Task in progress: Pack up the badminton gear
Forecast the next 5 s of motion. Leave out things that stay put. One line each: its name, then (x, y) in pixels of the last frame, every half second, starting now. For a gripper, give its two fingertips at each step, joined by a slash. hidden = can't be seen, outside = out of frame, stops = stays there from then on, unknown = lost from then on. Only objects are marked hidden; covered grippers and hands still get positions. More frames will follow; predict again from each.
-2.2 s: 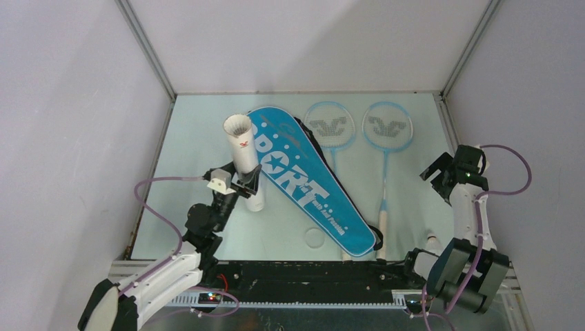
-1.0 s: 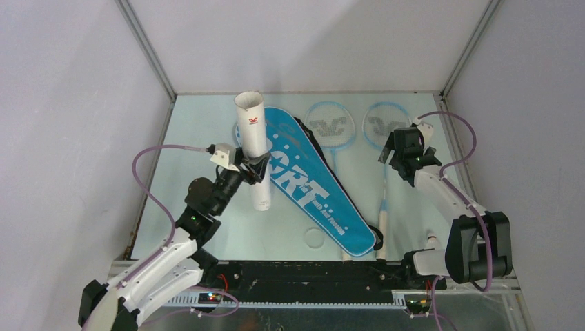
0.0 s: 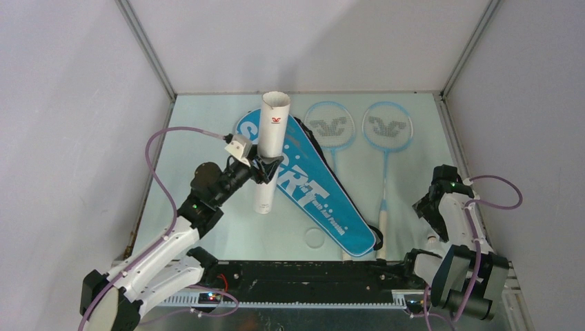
white shuttlecock tube: (270, 153) (270, 150) (270, 149) (267, 149) (262, 149) (255, 148) (251, 153) (253, 157) (255, 162) (257, 167) (257, 168)
white shuttlecock: (433, 243) (431, 244) (427, 239) (427, 243) (428, 243) hidden hidden (363, 161) (337, 175) (340, 195) (340, 194)
robot's left gripper: (268, 146)/(282, 156) (266, 143)/(281, 153) (266, 143)/(281, 153) (264, 143)/(279, 154) (256, 142)/(273, 151) (248, 140)/(266, 148) (245, 145)/(262, 152) (247, 150)/(264, 158) (250, 154)/(266, 164) (254, 160)/(269, 171) (252, 161)/(267, 173)
robot's right gripper: (422, 217)/(442, 239) (418, 226)/(439, 245) (428, 226)/(437, 234) (419, 223)/(438, 239) (419, 225)/(439, 245) (413, 228)/(422, 237) (404, 207)/(409, 211) (362, 151)/(367, 153) (331, 168)/(335, 166) (321, 190)/(325, 181) (323, 180)/(340, 163)

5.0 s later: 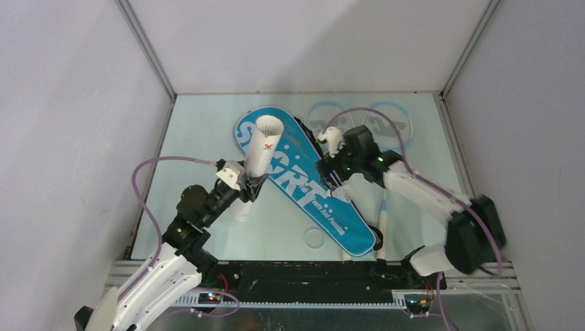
white shuttlecock tube: (257, 168) (258, 170) (260, 172) (266, 180) (272, 186) (274, 188) (276, 190) (277, 192) (277, 193) (278, 193) (277, 188)
white shuttlecock: (340, 194) (340, 193) (339, 192) (338, 164) (335, 142) (333, 144) (331, 146) (324, 158) (315, 171) (315, 175) (308, 167)
robot's left gripper: (252, 161)/(267, 173) (256, 164)/(270, 176) (257, 164)/(271, 176) (264, 172)/(276, 186) (276, 181)/(283, 198) (276, 182)/(283, 199) (276, 183)/(283, 200) (278, 186)/(284, 203) stops
robot's right gripper: (322, 181)/(338, 163) (338, 185)/(357, 183) (334, 187)/(346, 187) (341, 164)/(341, 164) (320, 153)/(320, 153) (321, 160)/(321, 160) (328, 150)/(328, 150) (319, 171)/(319, 171) (304, 180)/(304, 179) (312, 181)/(312, 166) (317, 177)/(322, 149)

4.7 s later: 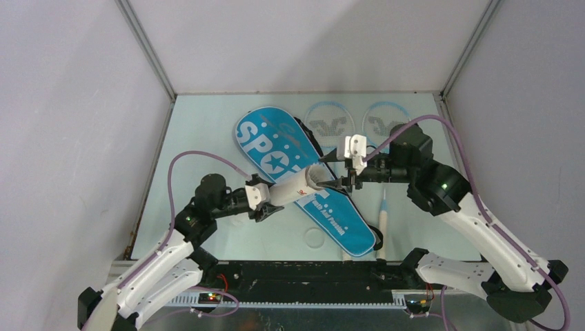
white shuttlecock tube: (279, 194) (275, 184) (256, 173) (243, 170) (241, 172) (241, 174) (241, 174) (241, 175) (251, 180) (265, 186) (277, 191)
white shuttlecock: (315, 175) (302, 161) (257, 141) (231, 130) (229, 130) (230, 131) (230, 131) (233, 132) hidden hidden hidden
clear round lid: (314, 238) (314, 238) (314, 238) (314, 238) hidden hidden hidden hidden hidden hidden (303, 176)
robot's left gripper: (279, 188)/(284, 206) (279, 183)/(285, 201) (253, 163)/(268, 175) (240, 163)/(256, 170) (240, 166)/(255, 172) (239, 167)/(255, 173) (238, 168)/(254, 174) (238, 169)/(254, 175) (256, 173)/(270, 186) (273, 183)/(281, 201) (274, 185)/(281, 203)
robot's right gripper: (316, 183)/(317, 161) (314, 174)/(324, 140) (331, 158)/(352, 133) (310, 209)/(326, 191) (308, 247)/(315, 230) (307, 246)/(309, 238) (309, 242)/(310, 239) (309, 239)/(309, 239) (314, 205)/(314, 205) (311, 175)/(311, 175) (307, 187)/(307, 187)

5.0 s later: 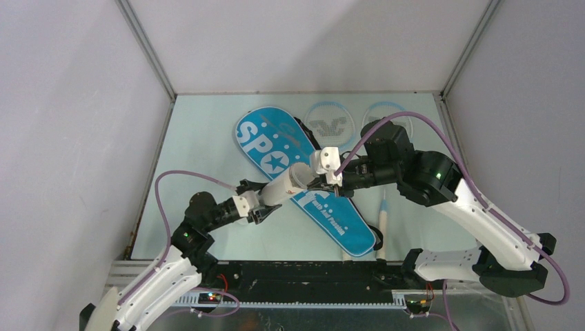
clear round lid: (303, 176) (302, 176) (301, 176) (299, 178) (296, 180) (294, 182) (284, 184) (279, 183) (277, 170) (275, 157) (272, 156)
robot's right gripper: (307, 187)/(307, 187) (303, 188)/(303, 188) (303, 190)/(303, 190) (302, 190)/(301, 186) (298, 191)/(297, 186) (287, 192)/(286, 187) (272, 193)/(270, 187) (254, 184)/(252, 178) (243, 169)/(242, 164) (231, 151)/(230, 145) (225, 141)/(225, 135)

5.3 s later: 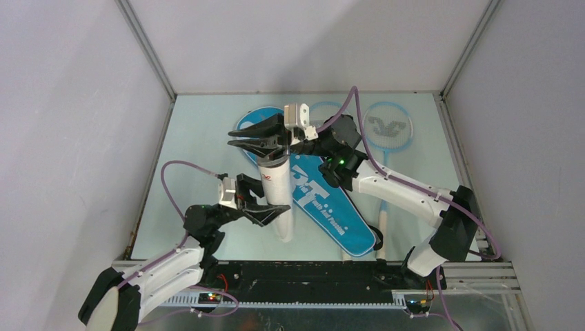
clear round lid: (272, 156) (271, 157) (270, 159) (277, 162) (294, 170) (301, 181) (301, 183) (298, 179) (286, 168) (283, 169) (283, 172)
robot's right gripper: (227, 142)/(228, 135) (229, 140)/(230, 128) (227, 131)/(229, 113) (250, 125)/(252, 104) (319, 183)/(314, 158) (306, 195)/(302, 182) (307, 194)/(306, 190) (303, 192)/(303, 192) (287, 180)/(287, 180) (286, 183)/(286, 182) (287, 188)/(284, 176)

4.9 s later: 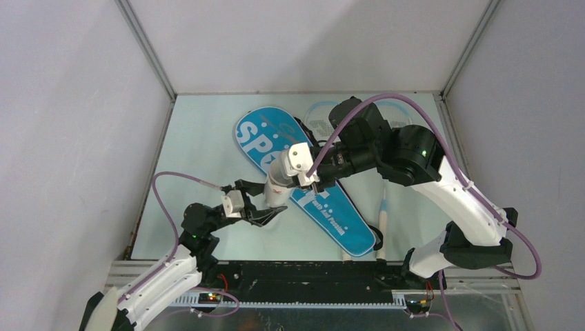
clear round lid: (283, 172) (283, 176) (282, 175) (281, 172) (280, 168) (279, 166) (279, 168) (280, 169) (281, 170) (282, 169) (274, 152)
robot's right gripper: (287, 186)/(285, 179) (289, 191)/(283, 173) (291, 197)/(284, 174) (288, 198)/(280, 173) (284, 201)/(277, 176) (290, 202)/(284, 176) (284, 193)/(279, 167) (283, 191)/(278, 160) (289, 208)/(278, 173) (288, 213)/(274, 179) (295, 195)/(292, 153)

